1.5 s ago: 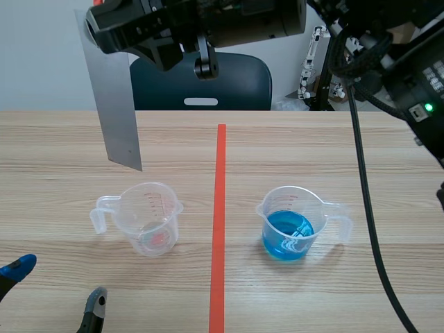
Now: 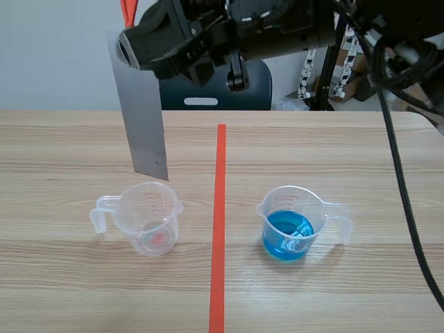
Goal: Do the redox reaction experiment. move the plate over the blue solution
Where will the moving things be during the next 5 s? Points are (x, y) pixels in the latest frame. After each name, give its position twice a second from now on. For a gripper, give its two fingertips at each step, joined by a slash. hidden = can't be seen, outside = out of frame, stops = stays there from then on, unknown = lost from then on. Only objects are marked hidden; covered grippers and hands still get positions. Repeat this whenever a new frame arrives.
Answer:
metal plate with orange tab: (139, 101) (222, 115) (295, 107) (326, 99) (334, 101) stops
robot's left gripper: outside outside outside outside outside (20, 116)/(20, 116) (65, 120)/(65, 120) (143, 143)/(143, 143) (182, 142)/(182, 142) (224, 135)/(224, 135) (247, 144)/(247, 144)
robot's right gripper: (129, 48)/(130, 48) (223, 57)/(223, 56) (312, 58)/(312, 57) (342, 56)/(343, 55) (348, 54)/(348, 53) stops

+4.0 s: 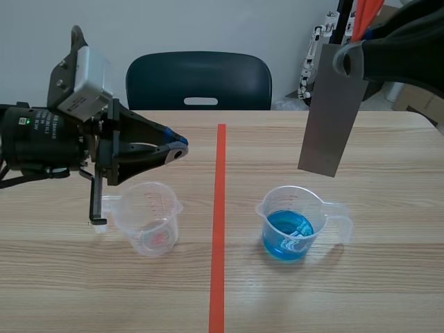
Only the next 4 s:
robot's left gripper: (182, 142)/(182, 142) (224, 135)/(224, 135) (247, 144)/(247, 144) stops

